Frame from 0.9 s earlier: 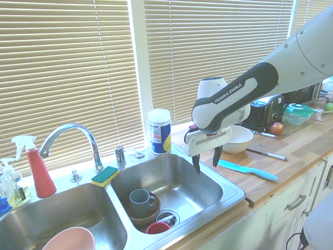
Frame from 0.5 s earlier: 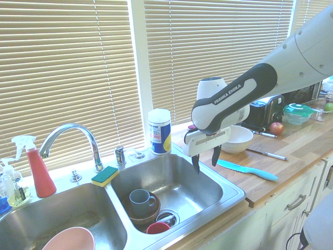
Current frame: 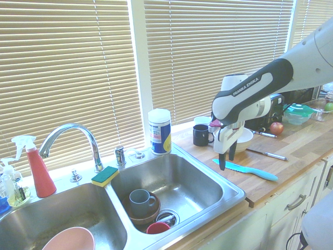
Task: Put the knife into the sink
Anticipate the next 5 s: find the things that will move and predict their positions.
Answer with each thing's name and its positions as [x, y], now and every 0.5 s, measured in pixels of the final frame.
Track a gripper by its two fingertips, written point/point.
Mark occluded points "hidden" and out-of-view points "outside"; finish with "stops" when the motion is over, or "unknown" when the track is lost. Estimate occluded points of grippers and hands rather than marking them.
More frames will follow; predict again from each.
light blue knife: [245, 170] [245, 170] [245, 170] [245, 170] [245, 170] [244, 171] [242, 169] [233, 154] [214, 163] [193, 177] [174, 191]
robot gripper: [222, 170]/[231, 160] [247, 176]/[253, 165] [249, 180]/[254, 170] [249, 180]/[253, 170] [249, 177]/[253, 171] [249, 175]/[251, 173] [247, 174]/[249, 171] [238, 158]/[241, 155] [218, 166]/[221, 163] [195, 181]/[199, 178] [175, 195]/[180, 192]

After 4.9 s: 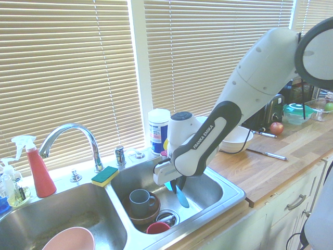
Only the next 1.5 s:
light blue knife: [175, 190] [172, 200] [171, 210] [175, 212]
robot gripper: [175, 194]/[180, 191] [172, 204]/[177, 201] [169, 209]/[174, 207] [169, 197]/[172, 196]

